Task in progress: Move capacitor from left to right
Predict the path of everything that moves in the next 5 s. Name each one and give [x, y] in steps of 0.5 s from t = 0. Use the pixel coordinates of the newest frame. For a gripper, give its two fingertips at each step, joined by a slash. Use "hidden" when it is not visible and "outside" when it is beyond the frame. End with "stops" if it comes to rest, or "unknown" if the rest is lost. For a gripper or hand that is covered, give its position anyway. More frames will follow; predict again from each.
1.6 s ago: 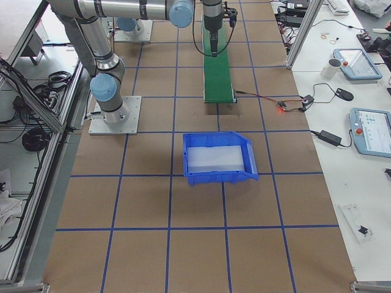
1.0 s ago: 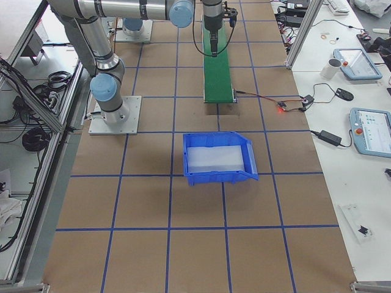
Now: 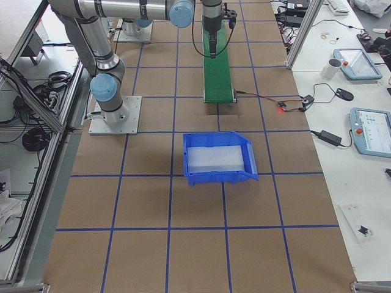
robot's left gripper: outside outside outside outside outside outside outside outside outside outside/[203, 2] outside/[203, 3]

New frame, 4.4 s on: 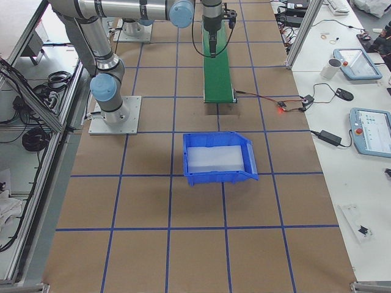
robot's left gripper: outside/[203, 2] outside/[203, 3] [202, 0]/[202, 3] outside outside outside outside/[213, 0] [215, 5]/[215, 8] [214, 15]/[215, 18] [214, 19]/[216, 22] [215, 19]/[215, 22]

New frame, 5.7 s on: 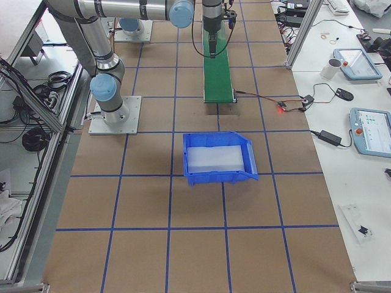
robot's left gripper: [215, 18]/[215, 23] [221, 5]/[222, 13] outside outside outside outside outside stops
robot's right gripper: [213, 46]/[213, 58] [214, 46]/[213, 58] [213, 46]/[213, 58] [212, 50]/[214, 62] [212, 57]/[214, 69] [213, 61]/[215, 74] [213, 64]/[215, 76] [214, 62]/[216, 75] [216, 63]/[218, 76] [217, 65]/[219, 78] [216, 66]/[218, 79]

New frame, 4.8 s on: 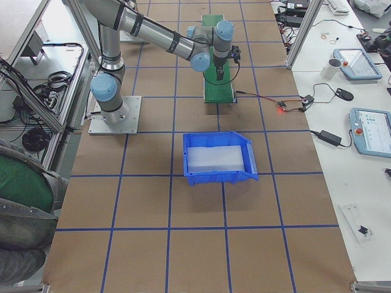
small dark cylindrical capacitor: hidden hidden hidden hidden hidden [221, 81] [221, 81] [223, 84] [224, 91] [224, 105] [222, 124]
robot's right gripper: [216, 66]/[218, 79] [216, 67]/[218, 80] [217, 67]/[218, 80] [217, 67]/[219, 80] [217, 68]/[219, 81] [217, 70]/[219, 82] [219, 77]/[220, 85] [223, 79]/[224, 83] [224, 81]/[225, 86] [221, 107]/[222, 112] [209, 137]/[210, 143]

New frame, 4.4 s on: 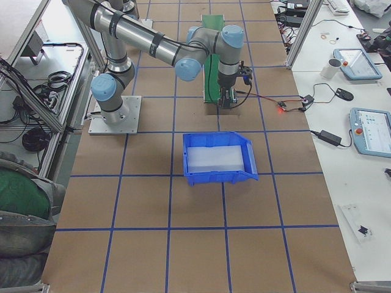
small dark cylindrical capacitor: [225, 103] [222, 122] [219, 140] [216, 158] [219, 158] stops
robot's right gripper: [222, 103]/[223, 108] [210, 135]/[211, 141] [209, 147]/[210, 153] [213, 151]/[214, 158] [216, 153]/[216, 159] [221, 151]/[222, 158] [223, 145]/[226, 157] [221, 125]/[222, 140] [219, 92]/[219, 108] [219, 61]/[218, 76] [216, 44]/[215, 58]

